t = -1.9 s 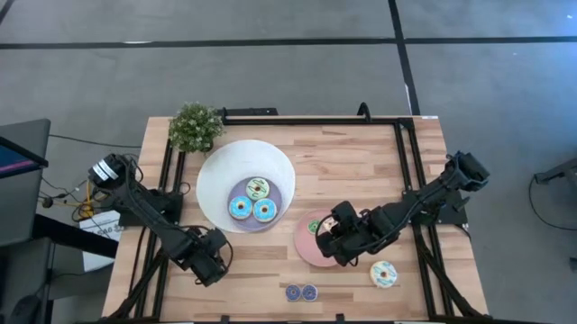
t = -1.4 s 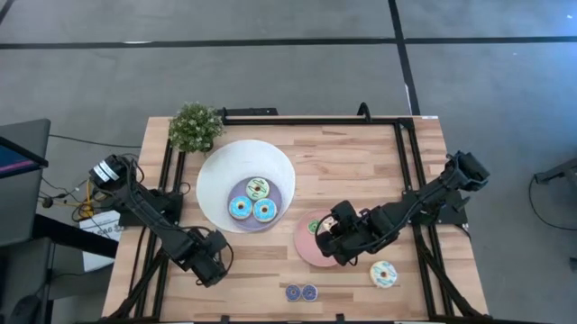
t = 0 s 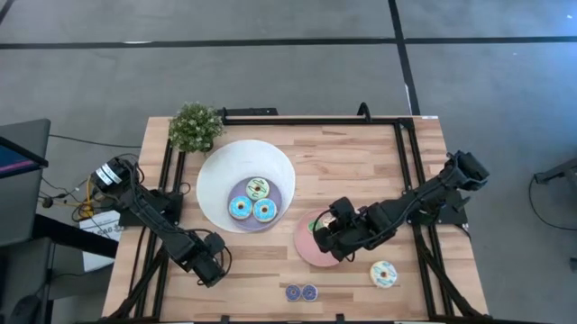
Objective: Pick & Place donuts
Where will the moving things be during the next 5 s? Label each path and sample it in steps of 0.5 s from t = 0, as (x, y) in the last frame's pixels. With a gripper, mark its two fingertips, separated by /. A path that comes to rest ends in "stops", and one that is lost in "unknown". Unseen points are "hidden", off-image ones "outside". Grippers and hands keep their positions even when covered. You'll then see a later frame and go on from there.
robot's left gripper: (203, 258)/(211, 270) (205, 258)/(214, 269) (245, 245)/(255, 254) (308, 236)/(316, 249) (308, 241)/(317, 253) (304, 238)/(313, 249) (301, 235)/(312, 250) (306, 223)/(316, 239) (308, 243)/(309, 245) (333, 250)/(333, 250) (333, 258)/(333, 258)
robot's right gripper: (331, 226)/(331, 226) (333, 233)/(333, 233) (352, 239)/(352, 239) (367, 218)/(367, 218) (369, 217)/(369, 217) (370, 217)/(370, 217) (370, 218)/(370, 218) (369, 220)/(369, 220) (369, 220)/(369, 220) (368, 217)/(368, 217) (375, 226)/(375, 226)

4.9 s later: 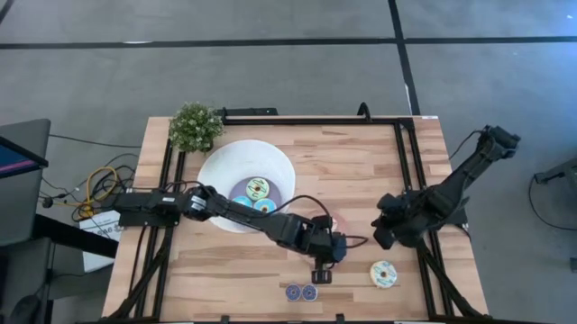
large white donut with blue drizzle: (383, 274) (383, 274) (383, 274) (383, 274) (383, 274) (383, 274) (383, 274) (383, 274) (367, 264) (320, 227) (259, 188)
robot's left gripper: (335, 256)/(335, 256) (314, 263)/(314, 263) (286, 259)/(286, 259) (251, 234)/(251, 234) (236, 215)/(236, 215) (235, 213)/(235, 213) (236, 212)/(236, 212) (235, 212)/(235, 212) (234, 212)/(234, 212) (229, 203)/(229, 203) (224, 198)/(224, 198)
robot's right gripper: (373, 224)/(373, 224) (371, 233)/(371, 233) (379, 247)/(379, 247) (387, 260)/(393, 257) (385, 271)/(398, 265) (386, 273)/(398, 267) (384, 274)/(395, 268) (384, 272)/(391, 268) (380, 274)/(387, 271) (323, 227)/(329, 223) (264, 188)/(268, 182)

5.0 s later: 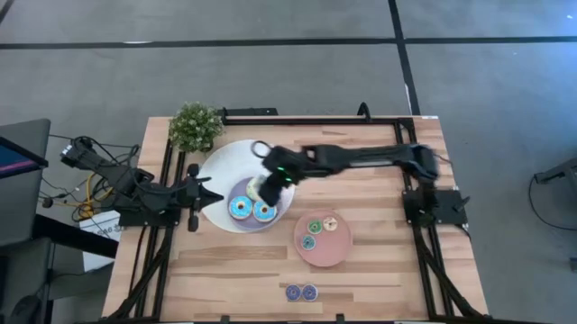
large white donut with blue drizzle: (259, 188) (249, 201) stops
robot's left gripper: (224, 198)/(224, 198) (224, 196)/(224, 196) (224, 196)/(224, 196) (224, 200)/(224, 200) (224, 201)/(224, 201) (224, 203)/(224, 203) (224, 209)/(224, 209) (247, 230)/(247, 230) (258, 237)/(258, 237) (256, 244)/(256, 244) (248, 253)/(248, 253)
robot's right gripper: (264, 188)/(268, 182) (253, 199)/(257, 193) (254, 199)/(258, 193) (252, 200)/(260, 190) (258, 193)/(265, 182) (275, 203)/(281, 190) (279, 229)/(286, 215) (299, 250)/(303, 237) (329, 269)/(335, 259) (341, 287)/(348, 278) (312, 311)/(319, 298)

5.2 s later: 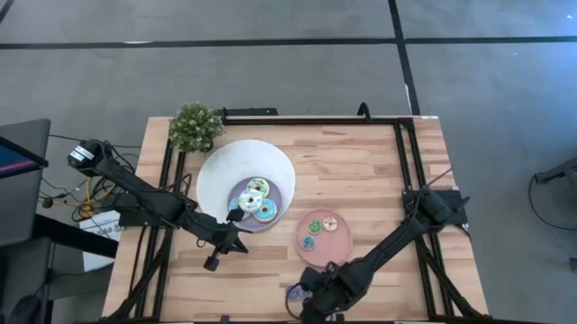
robot's right gripper: (310, 305)/(317, 291) (311, 304)/(312, 287) (309, 305)/(308, 283) (311, 306)/(307, 281) (309, 303)/(306, 283) (312, 302)/(309, 284) (310, 303)/(308, 285) (309, 302)/(307, 284) (309, 302)/(307, 284) (309, 300)/(307, 286) (310, 294)/(310, 280)

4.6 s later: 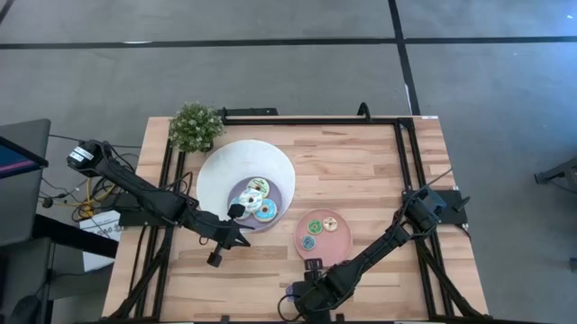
robot's left gripper: (251, 246)/(251, 246) (251, 246)/(251, 246) (254, 245)/(254, 245) (260, 229)/(260, 229) (260, 224)/(260, 224) (260, 224)/(260, 224) (260, 224)/(260, 224) (261, 221)/(261, 221) (265, 210)/(266, 223) (291, 210)/(296, 224) (301, 229)/(306, 243)
robot's right gripper: (308, 300)/(307, 287) (314, 288)/(314, 274) (325, 256)/(328, 243) (339, 251)/(343, 238) (337, 250)/(338, 236) (330, 251)/(333, 237) (333, 242)/(338, 230) (339, 240)/(340, 237) (353, 234)/(354, 233) (354, 219)/(354, 219) (356, 201)/(356, 201)

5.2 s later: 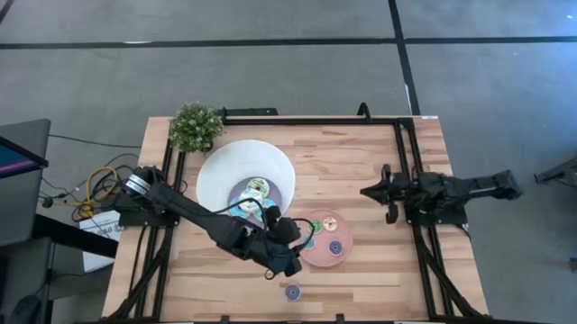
robot's left gripper: (301, 229)/(306, 243) (298, 232)/(304, 245) (294, 248)/(298, 261) (290, 277)/(290, 291) (291, 278)/(289, 298) (300, 281)/(294, 303) (296, 285)/(290, 303) (295, 287)/(292, 299) (310, 260)/(310, 273) (325, 246)/(326, 259) (323, 244)/(324, 256)

